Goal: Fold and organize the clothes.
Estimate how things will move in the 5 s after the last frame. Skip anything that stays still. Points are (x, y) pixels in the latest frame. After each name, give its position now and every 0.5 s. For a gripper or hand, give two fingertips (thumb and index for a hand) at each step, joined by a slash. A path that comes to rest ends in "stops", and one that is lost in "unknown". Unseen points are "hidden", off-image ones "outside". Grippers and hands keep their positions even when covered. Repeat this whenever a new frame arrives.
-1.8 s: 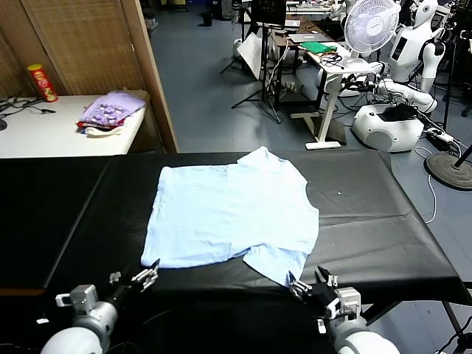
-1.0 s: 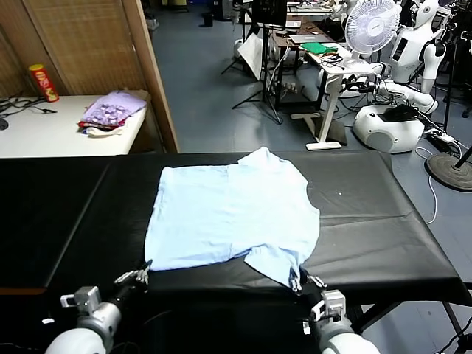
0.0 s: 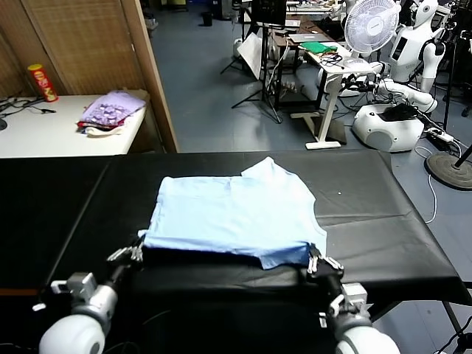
light blue T-shirt: (239, 213) (236, 209) (234, 208) (234, 208) (234, 208) (230, 220) (226, 229) (223, 234) stops
robot's left gripper: (146, 233)/(148, 233) (148, 221)/(151, 221) (147, 221)/(152, 221) (134, 234)/(161, 233) (142, 242)/(154, 241) (135, 248)/(138, 249) (128, 272)/(131, 273) (109, 255)/(140, 259) (127, 209)/(153, 207) (142, 196)/(165, 193) (149, 198)/(159, 197)
robot's right gripper: (300, 230)/(297, 230) (289, 215)/(287, 216) (299, 214)/(282, 221) (321, 237)/(296, 242) (308, 242)/(306, 243) (312, 259)/(310, 260) (310, 272)/(300, 274) (327, 223)/(297, 229) (295, 178)/(271, 184) (276, 176)/(255, 180) (263, 182)/(259, 183)

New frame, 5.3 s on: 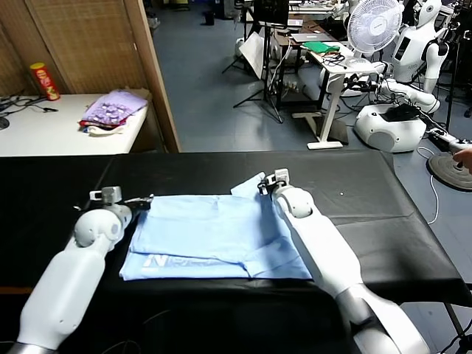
light blue T-shirt: (225, 234) (222, 235) (218, 240) (217, 247) (217, 249) (217, 248) (216, 245) (215, 242) (212, 243) (212, 243) (198, 242)
human hand: (453, 157)/(463, 164) outside outside outside outside outside outside (467, 167)/(471, 170) outside outside outside
robot's left gripper: (152, 196)/(154, 195) (145, 190)/(147, 190) (140, 203)/(142, 203) (133, 229)/(136, 230) (123, 230)/(140, 233) (131, 227)/(158, 227) (140, 225)/(146, 225) (133, 215)/(138, 215) (113, 221)/(141, 218) (120, 243)/(145, 239) (134, 240)/(138, 240)
robot's right gripper: (264, 179)/(262, 179) (269, 175)/(268, 176) (281, 211)/(279, 211) (280, 232)/(278, 233) (299, 214)/(275, 220) (299, 211)/(274, 216) (286, 214)/(284, 214) (291, 212)/(278, 214) (302, 212)/(276, 216) stops

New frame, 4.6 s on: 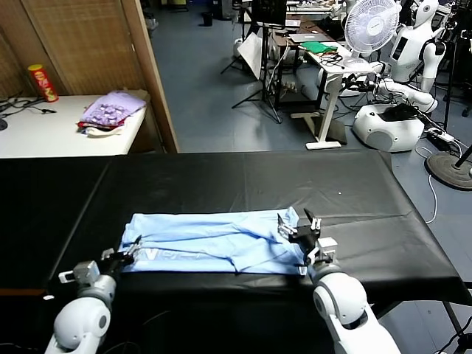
light blue T-shirt: (212, 243) (194, 242) (185, 240) (182, 239) (179, 238) (179, 239) (178, 240) (178, 240) (176, 239) (131, 229) (76, 218)
robot's left gripper: (124, 244)/(144, 239) (130, 238)/(133, 237) (59, 217)/(63, 218) (147, 219)/(151, 219) (193, 214)/(196, 214) (193, 218)/(216, 219) (147, 218)/(172, 214) (137, 234)/(156, 223) (141, 233)/(145, 231) (104, 218)/(107, 218) (59, 188)/(63, 189)
robot's right gripper: (301, 211)/(274, 215) (302, 209)/(275, 214) (304, 209)/(277, 213) (313, 212)/(285, 216) (309, 214)/(281, 218) (304, 216)/(277, 220) stops

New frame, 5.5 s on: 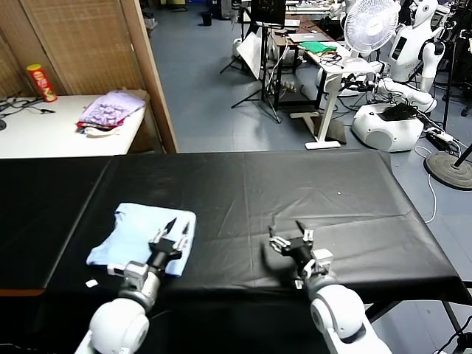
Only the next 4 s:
light blue T-shirt: (147, 239) (148, 239) (148, 239) (177, 232) (194, 228) stops
robot's left gripper: (172, 221)/(181, 224) (164, 202)/(194, 209) (148, 208)/(180, 214) (133, 216)/(165, 219) (125, 228)/(157, 229) (113, 245)/(144, 245) (101, 281)/(134, 279) (103, 285)/(136, 284) (100, 286)/(133, 285)
robot's right gripper: (292, 222)/(266, 227) (221, 229)/(196, 237) (192, 232)/(185, 235) (209, 224)/(207, 225) (249, 206)/(240, 213) (296, 221)/(269, 234) (317, 262)/(286, 271) (314, 270)/(282, 279) (312, 273)/(280, 282)

